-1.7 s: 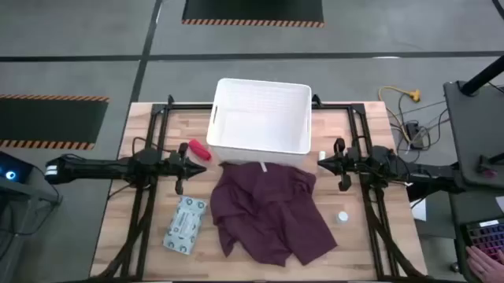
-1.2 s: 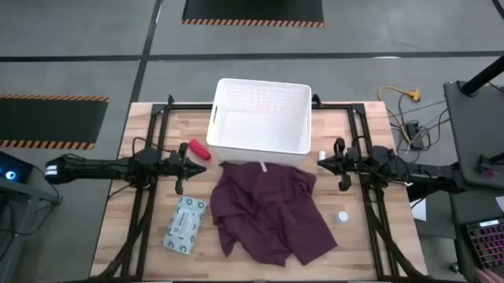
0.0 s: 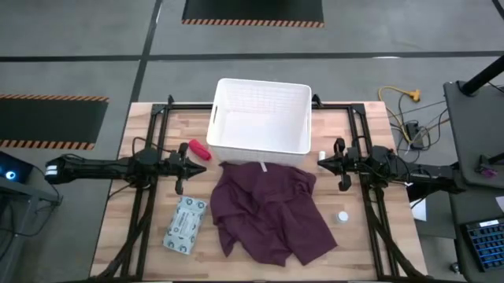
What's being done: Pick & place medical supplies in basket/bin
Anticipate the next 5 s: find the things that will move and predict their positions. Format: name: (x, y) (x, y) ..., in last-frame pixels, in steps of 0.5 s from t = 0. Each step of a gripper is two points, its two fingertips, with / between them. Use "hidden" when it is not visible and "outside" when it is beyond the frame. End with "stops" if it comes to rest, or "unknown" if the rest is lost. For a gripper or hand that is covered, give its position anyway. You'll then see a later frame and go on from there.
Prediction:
white gauze roll: (322, 160) (322, 160) (322, 160) (322, 160) (322, 160) (322, 160) hidden hidden hidden (328, 114) (303, 120)
robot's right gripper: (317, 163)/(317, 163) (317, 163)/(317, 163) (318, 162)/(318, 162) (318, 152)/(318, 152) (320, 144)/(322, 142) (321, 150)/(328, 149) (321, 159)/(329, 159) (320, 161)/(327, 160) (322, 161)/(323, 160) (324, 123)/(326, 124) (298, 123)/(299, 122)

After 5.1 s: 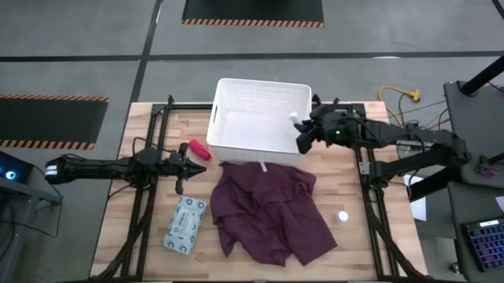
white gauze roll: (297, 122) (281, 147) (278, 144) (274, 141) (271, 138) stops
white pill bottle: (342, 218) (342, 218) hidden hidden hidden hidden hidden hidden hidden (289, 146) hidden
robot's right gripper: (295, 125)/(297, 124) (288, 133)/(296, 125) (320, 193)/(319, 182) (340, 219)/(338, 202) (344, 221)/(344, 207) (341, 223)/(341, 210) (339, 220)/(340, 207) (337, 220)/(338, 210) (336, 219)/(337, 211) (294, 183)/(296, 174) (289, 126)/(293, 120)

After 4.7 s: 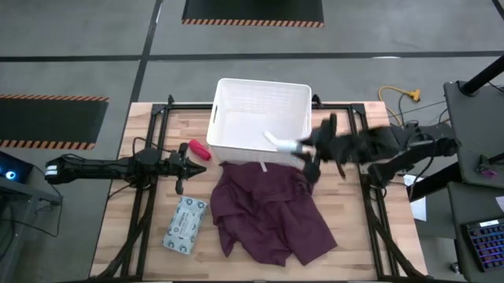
white pill bottle: (289, 146) hidden hidden hidden hidden (283, 123) stops
robot's left gripper: (206, 170)/(206, 170) (206, 170)/(206, 170) (206, 170)/(206, 170) (206, 170)/(206, 170) (206, 170)/(206, 170) (206, 170)/(206, 170) (206, 170)/(206, 170) (206, 170)/(206, 170) (206, 167)/(206, 168) (202, 146)/(202, 153) (185, 126)/(190, 130)
robot's right gripper: (293, 152)/(296, 144) (286, 120)/(290, 114) (278, 125)/(281, 119) (281, 128)/(283, 122) (279, 124)/(283, 113) (269, 114)/(271, 103) (296, 142)/(296, 131) (311, 159)/(311, 153) (312, 155)/(312, 154) stops

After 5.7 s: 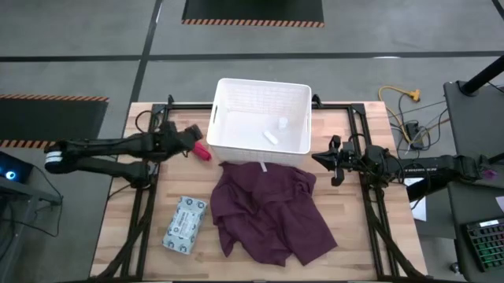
red bandage roll: (199, 149) (199, 149) (199, 151) (199, 152) (198, 149) (196, 126) (206, 112) (225, 123) (235, 138) (245, 138) (254, 138)
robot's left gripper: (188, 136)/(195, 132) (186, 144)/(192, 137) (190, 149)/(196, 141) (193, 152)/(199, 146) (193, 146)/(197, 142) (192, 117)/(194, 115) (202, 100)/(205, 101) (225, 106)/(229, 109) (224, 102)/(233, 109) (221, 130)/(226, 137) (200, 160)/(209, 166)

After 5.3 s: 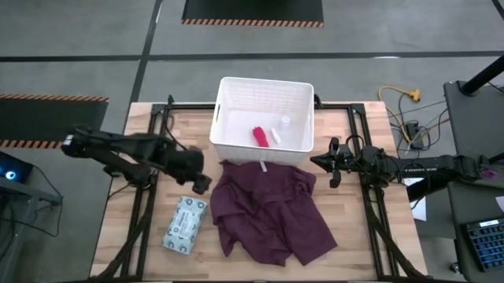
light blue patterned packet: (185, 225) (184, 225) (183, 225) (183, 225) (179, 222) (187, 214) (205, 203) (205, 203) (205, 203) (205, 203) (201, 198)
robot's left gripper: (196, 180)/(207, 187) (191, 204)/(205, 212) (188, 217)/(203, 223) (188, 221)/(197, 226) (191, 221)/(191, 221) (188, 209)/(189, 209) (185, 202)/(185, 202) (208, 208)/(213, 216) (209, 216)/(213, 230) (206, 218)/(209, 232) (203, 215)/(207, 227)

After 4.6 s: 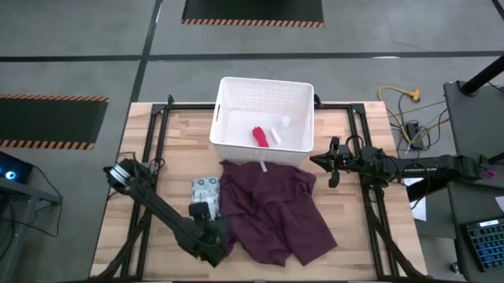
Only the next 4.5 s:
light blue patterned packet: (206, 203) (198, 195) (191, 189) (193, 194) (198, 202) (199, 204) (199, 204) (202, 193) (203, 190) (198, 190)
robot's left gripper: (208, 221)/(211, 235) (201, 211)/(206, 223) (200, 215)/(201, 216) (206, 234)/(206, 235) (201, 233)/(203, 245) (193, 220)/(197, 233) (195, 215)/(198, 227) (198, 208)/(200, 213) (201, 208)/(202, 211) (195, 202)/(197, 206)

